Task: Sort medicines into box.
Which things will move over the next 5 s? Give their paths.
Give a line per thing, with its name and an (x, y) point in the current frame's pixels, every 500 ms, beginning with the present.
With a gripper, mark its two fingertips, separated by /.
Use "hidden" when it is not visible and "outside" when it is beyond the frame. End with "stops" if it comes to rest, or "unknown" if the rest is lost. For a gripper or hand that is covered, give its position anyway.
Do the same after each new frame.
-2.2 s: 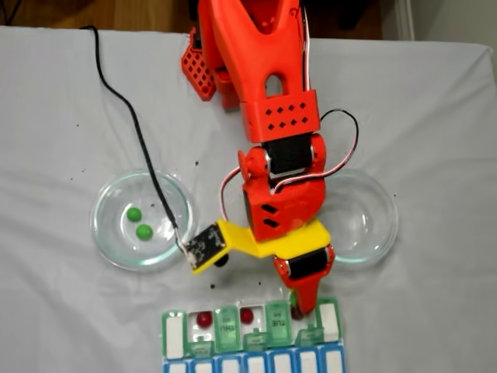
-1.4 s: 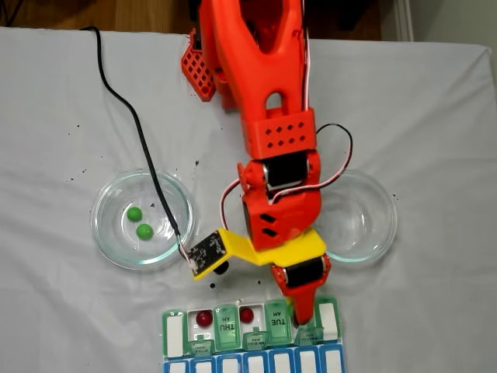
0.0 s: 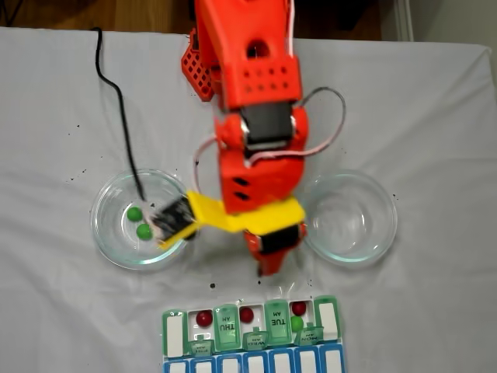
gripper: (265, 272)/(267, 274) (187, 218)/(187, 218) (146, 219)/(147, 219) (142, 210)/(142, 210) (138, 221)/(141, 237) (140, 225)/(145, 246) (141, 225)/(146, 248) (144, 228)/(148, 250) (145, 227)/(150, 249) (146, 231)/(149, 249) (144, 235)/(145, 244)

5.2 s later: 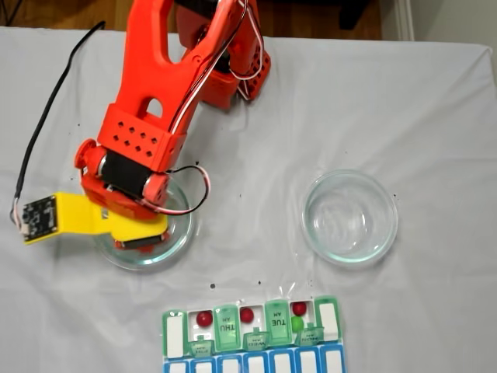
green round pill: hidden hidden (222, 299) (242, 306) (245, 309) (251, 319) (255, 326) stops
gripper: (146, 231)/(147, 240) (147, 245)/(147, 255) (217, 292)/(219, 300) (244, 303)/(248, 312) (246, 316)/(249, 324) (245, 302)/(255, 330) (215, 272)/(215, 273) (147, 210)/(147, 211) (135, 204)/(141, 216) (132, 210)/(143, 233) (134, 204)/(146, 226)

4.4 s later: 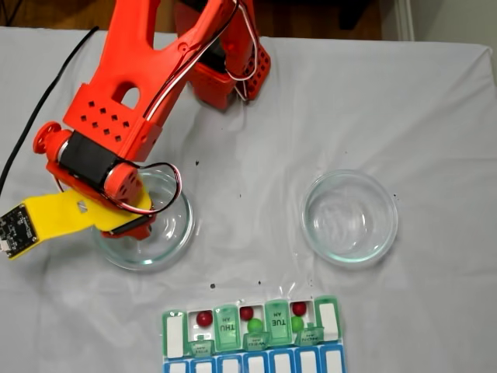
gripper: (133, 209)/(143, 232) (135, 205)/(147, 227) (132, 207)/(144, 228) (129, 212)/(141, 233) (128, 214)/(139, 231) (128, 214)/(139, 230) (129, 212)/(137, 223) (130, 211)/(138, 223) (131, 209)/(136, 216) (131, 210)/(136, 216) (139, 227)/(143, 235)

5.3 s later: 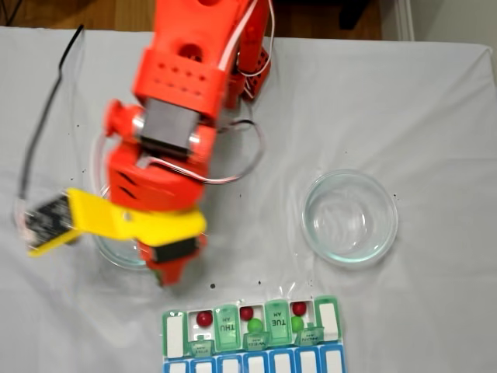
green round pill: (162, 273) (199, 314) (199, 322) hidden (197, 333) stops
green MON pillbox lid: (310, 336) (310, 336) (310, 336) (310, 336) (310, 336) (310, 336) (310, 336) (307, 325) (304, 321) stops
gripper: (158, 265)/(161, 274) (197, 311)/(199, 319) (196, 323)/(198, 331) (196, 321)/(201, 346) (243, 319)/(243, 319) (317, 347)/(317, 347) (324, 359)/(324, 359) (314, 332)/(314, 332) (306, 309)/(306, 309) (297, 301)/(297, 301) (300, 310)/(300, 311)

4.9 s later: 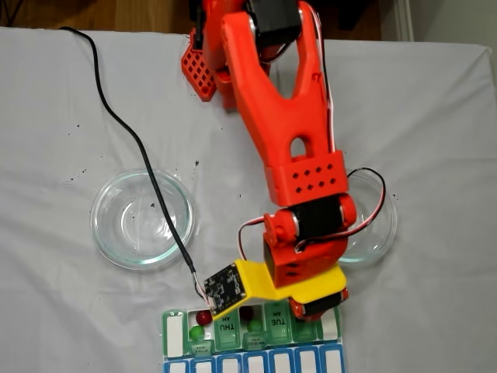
green WED pillbox lid: (256, 340) (256, 340) (255, 335) (254, 329) (253, 325) stops
green FRI pillbox lid: (201, 347) (201, 347) (201, 347) (201, 347) (201, 347) (201, 347) (201, 344) (201, 336) (201, 330) stops
gripper: (300, 302)/(300, 302) (282, 357)/(282, 357) (256, 352)/(256, 352) (255, 323)/(255, 323) (245, 304)/(245, 304) (244, 310)/(244, 310) (196, 369)/(196, 369) (203, 326)/(203, 326) (200, 312)/(200, 312) (212, 285)/(212, 285) (205, 300)/(205, 300)

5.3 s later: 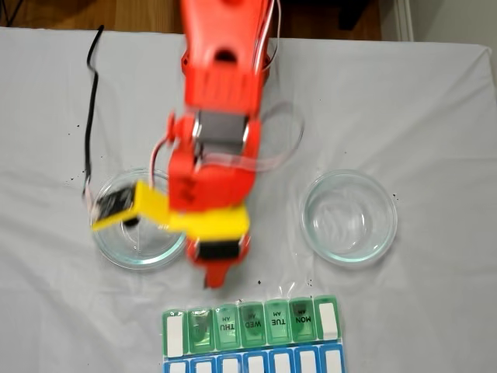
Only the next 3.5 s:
gripper: (207, 292)/(207, 292) (223, 209)/(223, 209) (256, 170)/(256, 170) (231, 160)/(231, 160) (224, 161)/(224, 162) stops

